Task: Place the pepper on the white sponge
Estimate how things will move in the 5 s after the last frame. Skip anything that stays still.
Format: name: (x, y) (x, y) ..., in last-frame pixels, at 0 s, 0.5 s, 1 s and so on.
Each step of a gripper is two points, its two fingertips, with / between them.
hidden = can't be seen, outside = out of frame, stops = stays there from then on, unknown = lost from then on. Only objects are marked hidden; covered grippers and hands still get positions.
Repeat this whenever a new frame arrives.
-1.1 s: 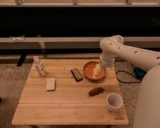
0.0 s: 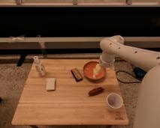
dark red pepper: (96, 92) (96, 92) (96, 92) (96, 92) (96, 92) (96, 92) (96, 92) (96, 92) (95, 92) (94, 89) (93, 82)
robot's right gripper: (95, 75)/(109, 70) (95, 75)/(109, 70) (95, 75)/(109, 70) (94, 77)/(108, 71) (93, 88)/(104, 78) (95, 95)/(100, 82) (94, 98)/(99, 85) (92, 98)/(98, 86) (93, 96)/(97, 90) (95, 91)/(96, 90) (96, 84)/(96, 83)

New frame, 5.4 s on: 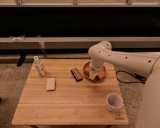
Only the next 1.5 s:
dark red pepper: (92, 76) (90, 70) (92, 65) (95, 64)
robot's right gripper: (93, 76)/(93, 75) (89, 72)/(91, 69) (89, 70)/(97, 62) (91, 69)/(101, 60)

